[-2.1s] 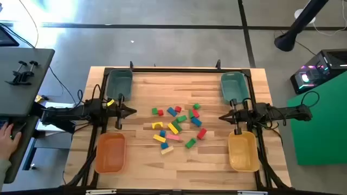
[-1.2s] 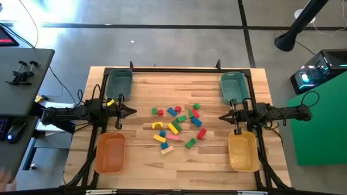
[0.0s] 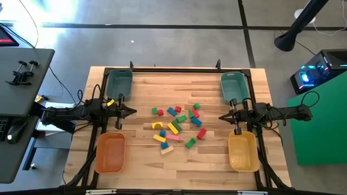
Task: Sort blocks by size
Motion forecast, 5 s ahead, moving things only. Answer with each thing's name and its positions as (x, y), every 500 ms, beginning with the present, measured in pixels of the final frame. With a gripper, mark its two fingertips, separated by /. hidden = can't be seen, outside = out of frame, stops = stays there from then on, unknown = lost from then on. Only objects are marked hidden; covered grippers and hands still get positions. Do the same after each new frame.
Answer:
small green cube: (196, 107) (196, 107) (196, 107) (196, 107) (196, 107) hidden hidden hidden (224, 81) hidden (230, 91)
robot's right gripper: (219, 118)/(219, 118) (224, 113)/(224, 113) (223, 103)/(223, 103) (207, 105)/(208, 103) (197, 110)/(197, 102) (199, 111)/(195, 104) (199, 109)/(196, 104) (201, 107)/(199, 103) (228, 84)/(231, 81) (227, 88)/(231, 86) (229, 93)/(232, 91)

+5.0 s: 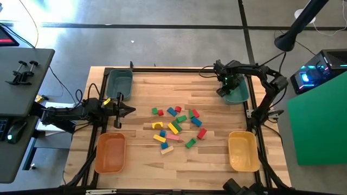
green rectangular block: (190, 143) (190, 143) (190, 143) (190, 143) (190, 143) (190, 143) (186, 147) (183, 150) stops
robot's right gripper: (229, 93)/(232, 91) (231, 86)/(236, 81) (207, 93)/(212, 87) (198, 137)/(196, 128) (202, 139)/(197, 132) (203, 138)/(200, 133) (205, 146)/(205, 141) (234, 156)/(237, 152) (237, 150)/(242, 149) (236, 147)/(242, 146) (229, 136)/(237, 131)

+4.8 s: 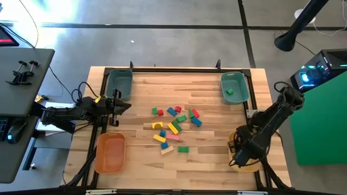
long plain wooden block: (167, 150) (167, 150) (167, 150) (167, 150) (167, 150) (169, 149) (171, 148) (171, 148) (163, 151) (142, 154) (117, 154)
robot's left gripper: (131, 105)/(131, 105) (138, 112)/(138, 112) (151, 127)/(151, 127) (154, 145)/(155, 145) (160, 149)/(160, 157) (164, 149)/(164, 157) (170, 147)/(173, 153) (169, 149)/(170, 151) (167, 146)/(167, 148) (139, 152)/(140, 155) (114, 153)/(116, 154)
robot's right gripper: (240, 141)/(249, 139) (211, 128)/(217, 121) (194, 124)/(199, 116) (189, 125)/(192, 116) (188, 128)/(191, 119) (189, 133)/(191, 124) (191, 142)/(192, 133) (195, 147)/(195, 137) (196, 143)/(198, 134) stops

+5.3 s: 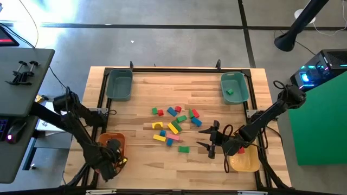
robot's left gripper: (115, 154)/(117, 155) (112, 152)/(118, 156) (135, 139)/(139, 144) (168, 117)/(170, 124) (172, 107)/(171, 113) (174, 106)/(172, 113) (175, 104)/(174, 111) (172, 105)/(171, 112) (173, 106)/(171, 115) (171, 110)/(170, 114) (155, 93)/(156, 96)

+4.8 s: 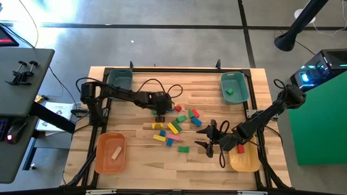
robot's left gripper: (166, 106)/(166, 109) (132, 82)/(135, 84) (121, 82)/(124, 84) (121, 86)/(124, 87) (119, 86)/(124, 88) (117, 83)/(124, 87) (124, 74)/(132, 78) (150, 71)/(156, 78) (174, 78)/(177, 86) (179, 78)/(183, 86) (172, 91)/(175, 99)
robot's right gripper: (195, 142)/(196, 133) (195, 142)/(196, 133) (195, 142)/(196, 133) (195, 142)/(196, 133) (195, 142)/(196, 133) (195, 142)/(196, 133) (198, 131)/(201, 122) (200, 108)/(205, 100) (198, 87)/(204, 82) (191, 95)/(195, 89) (179, 112)/(181, 105)

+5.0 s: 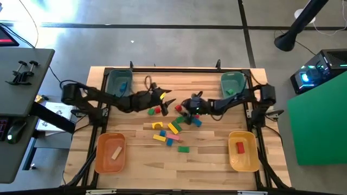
small red cube: (178, 108) (178, 108) hidden hidden hidden hidden hidden (228, 87) stops
robot's left gripper: (172, 91)/(175, 99) (160, 96)/(164, 104) (161, 100)/(165, 107) (161, 102)/(165, 109) (162, 101)/(166, 109) (162, 101)/(167, 108) (163, 101)/(167, 108) (163, 98)/(168, 106) stops
robot's right gripper: (179, 112)/(181, 105) (176, 110)/(180, 105) (177, 109)/(179, 105) (202, 94)/(205, 91) (226, 86)/(230, 85) (225, 89)/(228, 88) (229, 85)/(236, 83) (202, 96)/(206, 91) (197, 126)/(199, 119) (196, 125)/(200, 117) (196, 124)/(198, 120)

